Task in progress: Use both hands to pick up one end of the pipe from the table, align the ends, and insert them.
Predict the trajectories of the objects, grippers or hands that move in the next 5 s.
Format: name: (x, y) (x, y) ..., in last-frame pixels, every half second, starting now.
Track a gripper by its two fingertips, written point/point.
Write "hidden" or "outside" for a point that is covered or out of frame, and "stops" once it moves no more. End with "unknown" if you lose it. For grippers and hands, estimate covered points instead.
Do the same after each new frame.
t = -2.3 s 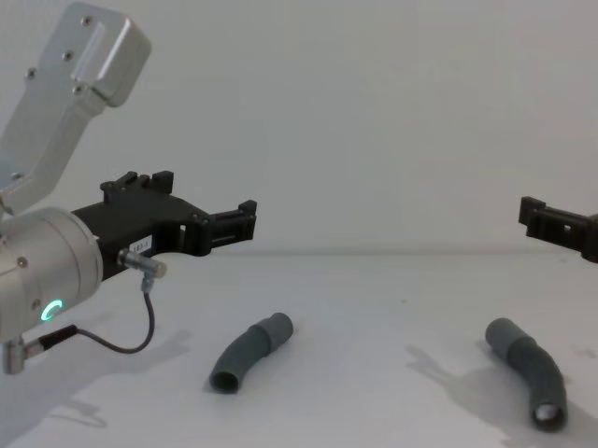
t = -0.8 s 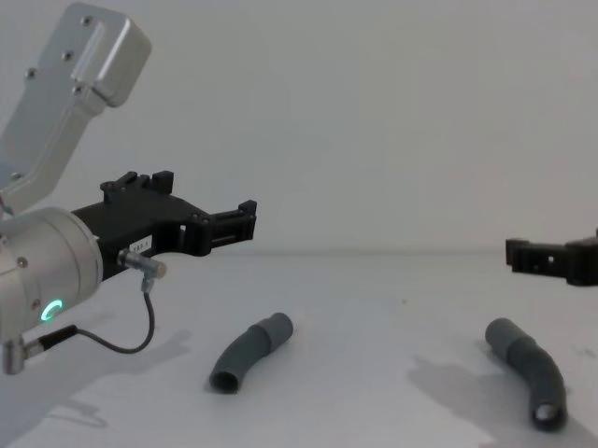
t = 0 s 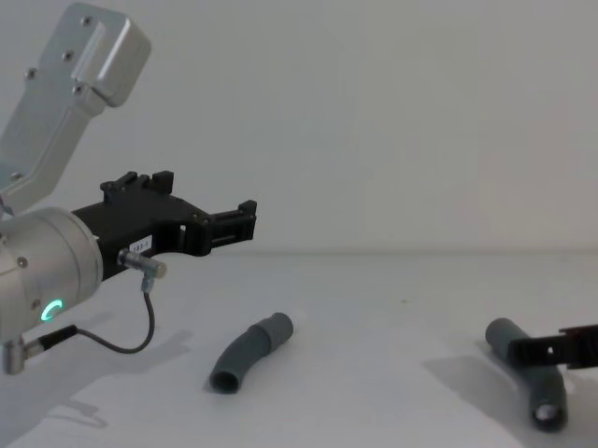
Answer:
gray corrugated pipe with socket end: (534, 369) (536, 369) (539, 370) (544, 370) (549, 371) (550, 368) (541, 320) (524, 263) (507, 220) (490, 198) (496, 217)
right gripper: (512, 354)/(566, 339) (510, 369)/(568, 352) (512, 377)/(566, 359) (522, 376)/(560, 360) (532, 374)/(553, 360) (534, 371)/(555, 358) (520, 323)/(542, 307) (500, 264)/(526, 249) (480, 227)/(507, 207) (471, 214)/(494, 186) (482, 231)/(492, 200)

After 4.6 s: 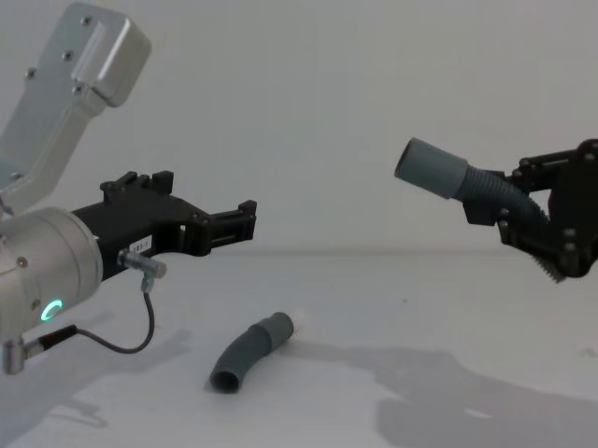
gray corrugated pipe with socket end: (487, 195) (498, 222) (514, 243) stops
left gripper: (249, 218)/(165, 183) (249, 218)/(165, 183) (249, 218)/(165, 183) (249, 218)/(165, 183) (253, 208)/(168, 176) (267, 193)/(181, 175) (283, 177)/(196, 175) (285, 222)/(202, 210) (287, 266)/(208, 245) (297, 296)/(220, 270) (305, 319)/(229, 291)
right gripper: (469, 212)/(491, 183) (485, 236)/(493, 205) (504, 254)/(501, 222) stops

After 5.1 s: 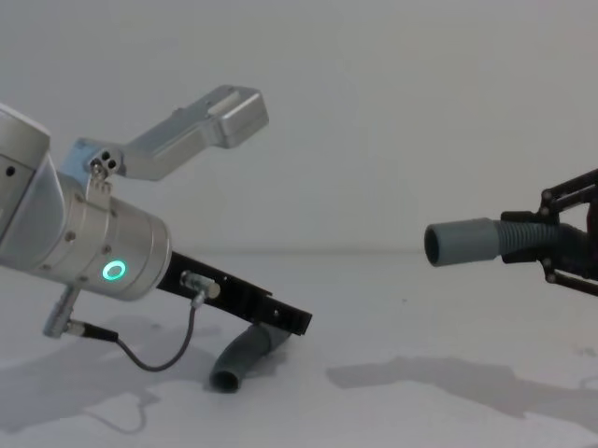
gray corrugated pipe with white connector: (252, 349) (252, 349) (252, 350) (251, 351) (250, 353) (251, 354) (253, 355) (257, 355) (261, 353) (276, 340) (292, 302)
left gripper: (306, 324)/(231, 295) (306, 343)/(230, 312) (304, 352)/(230, 322) (303, 359)/(232, 330) (302, 365)/(233, 337) (299, 366)/(242, 343) (295, 366)/(250, 346) (291, 364)/(260, 349) (290, 362)/(266, 348) (303, 348)/(280, 334) (316, 311)/(293, 293)

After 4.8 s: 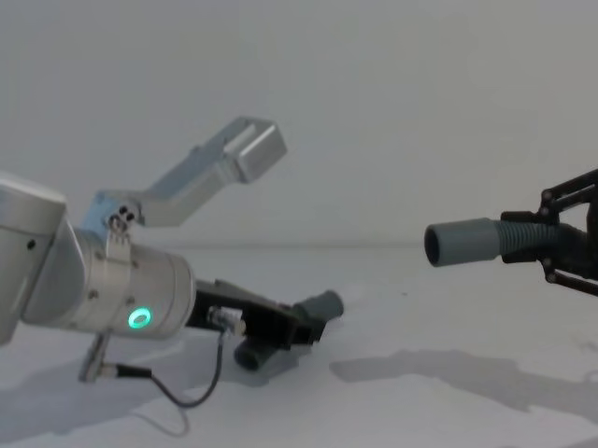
gray corrugated pipe with white connector: (293, 324) (289, 268) (285, 213) (273, 226) (289, 240) (303, 253) (317, 265) (327, 268) (337, 272) (351, 270) (359, 267)
left gripper: (319, 331)/(295, 315) (311, 280)/(289, 260) (304, 229)/(283, 204) (291, 243)/(269, 215) (307, 258)/(286, 230) (323, 271)/(301, 243) (337, 283)/(315, 254) (348, 286)/(324, 257) (358, 290)/(334, 261) (373, 289)/(347, 260) (383, 286)/(356, 257)

